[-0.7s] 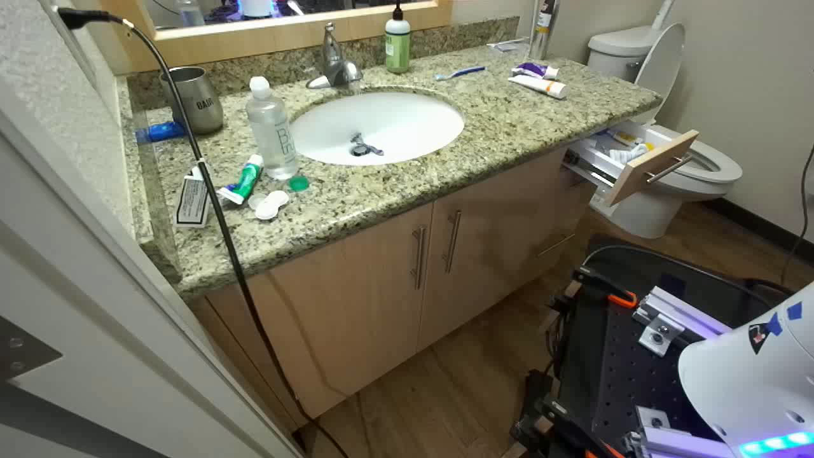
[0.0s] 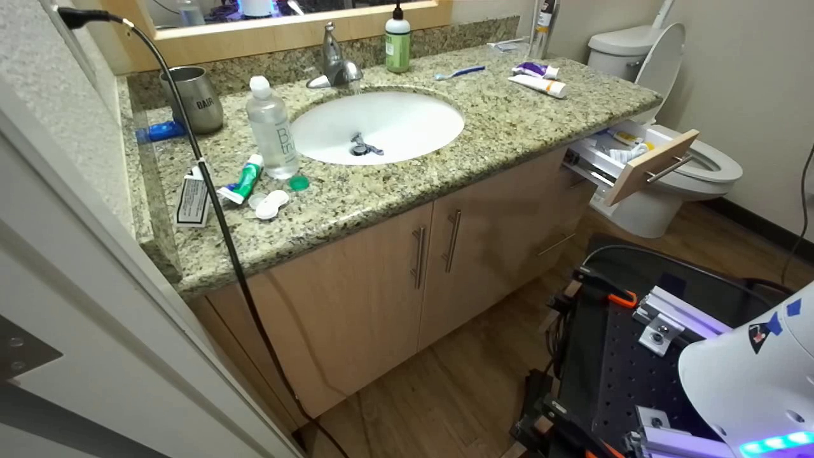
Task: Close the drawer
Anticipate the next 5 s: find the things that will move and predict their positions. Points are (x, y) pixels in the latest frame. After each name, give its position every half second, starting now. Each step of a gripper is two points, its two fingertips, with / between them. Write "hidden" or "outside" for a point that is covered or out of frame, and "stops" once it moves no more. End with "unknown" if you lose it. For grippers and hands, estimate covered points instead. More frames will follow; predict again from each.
gripper: outside outside outside outside (629, 19)/(581, 24) (621, 19)/(574, 20) (671, 62)/(625, 66) (727, 104)/(679, 119) (740, 102)/(696, 124) (746, 98)/(702, 120) (774, 110)/(732, 134)

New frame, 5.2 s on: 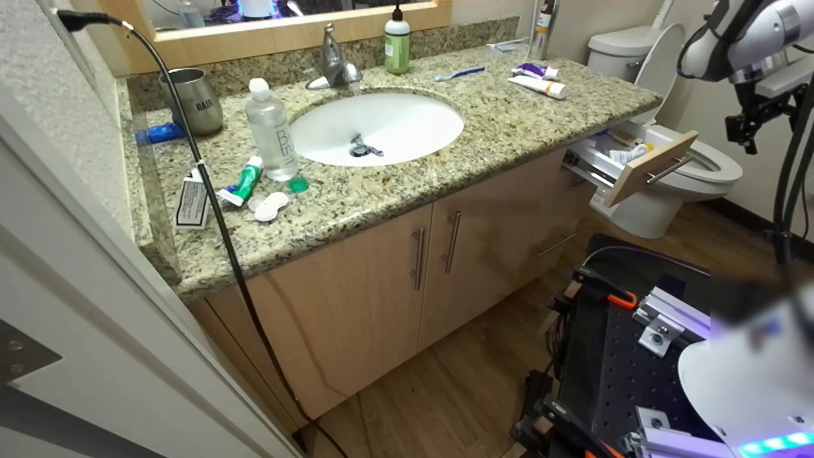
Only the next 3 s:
wooden drawer with metal handle: (628, 158) (628, 158) (613, 151) (597, 144) (589, 140) stops
gripper: (795, 129)/(754, 150) (772, 175)/(737, 184) (686, 189)/(659, 189) (641, 177)/(621, 170) (627, 155)/(608, 143) (710, 128)/(679, 120) (758, 89)/(718, 89)

